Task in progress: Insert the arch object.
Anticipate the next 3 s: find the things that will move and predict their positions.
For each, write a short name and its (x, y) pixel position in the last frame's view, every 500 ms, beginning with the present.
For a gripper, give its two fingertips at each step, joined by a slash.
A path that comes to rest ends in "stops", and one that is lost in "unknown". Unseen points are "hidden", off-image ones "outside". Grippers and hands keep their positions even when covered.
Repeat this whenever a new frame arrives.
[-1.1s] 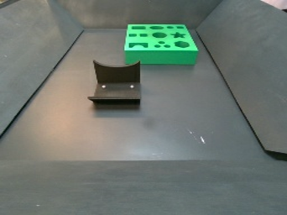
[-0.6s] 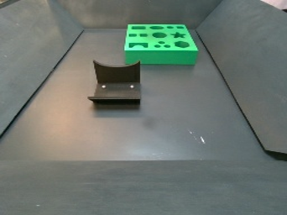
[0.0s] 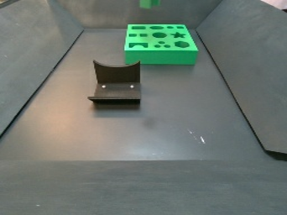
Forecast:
green arch peg: (150, 2) (149, 6) (145, 13) (144, 16) (141, 22) (139, 31) (140, 35)
robot gripper: outside outside (155, 10)/(148, 8) (154, 12)/(148, 9) (150, 20)/(145, 17) (147, 30)/(143, 26) (149, 34)/(144, 31)

